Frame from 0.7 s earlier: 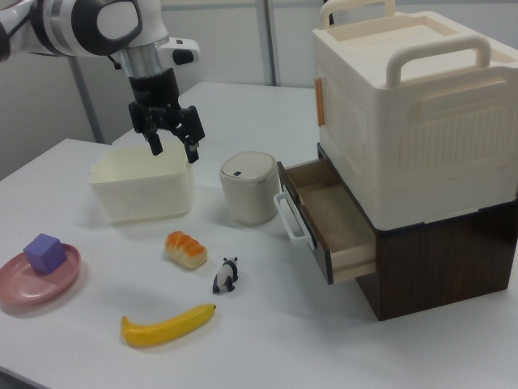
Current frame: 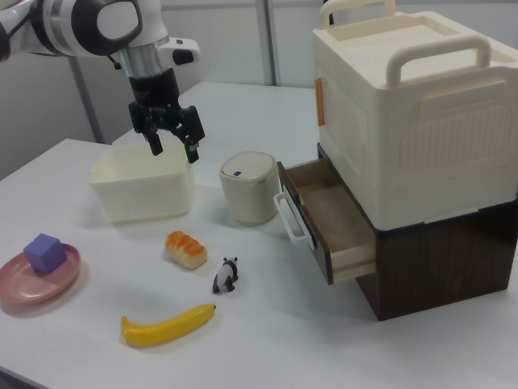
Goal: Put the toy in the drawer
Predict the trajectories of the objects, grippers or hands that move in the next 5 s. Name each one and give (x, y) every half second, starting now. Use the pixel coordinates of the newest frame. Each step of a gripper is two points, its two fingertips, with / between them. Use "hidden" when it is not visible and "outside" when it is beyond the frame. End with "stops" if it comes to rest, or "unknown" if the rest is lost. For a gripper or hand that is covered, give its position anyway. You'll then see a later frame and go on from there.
black and white panda toy: (226, 276) (226, 276) (226, 276) (226, 276) (226, 276) (226, 276) (227, 274) (229, 270) (218, 237) (239, 210) (276, 187)
gripper: (193, 160)/(160, 154) (191, 160)/(158, 153) (186, 168)/(153, 162) (201, 193)/(162, 190) (236, 245)/(195, 245) (243, 269)/(203, 269) (245, 279)/(216, 279) (239, 276)/(223, 277) (229, 251)/(214, 252) (231, 201)/(215, 202) (286, 163)/(269, 170)

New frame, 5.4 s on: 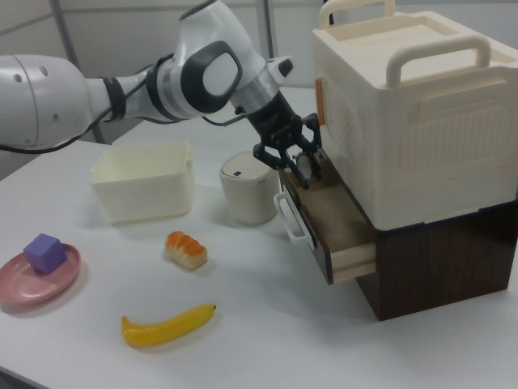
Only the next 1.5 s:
gripper: (319, 167)/(302, 176) (314, 151)/(276, 167) (245, 164)/(212, 164) (188, 161)/(157, 154)

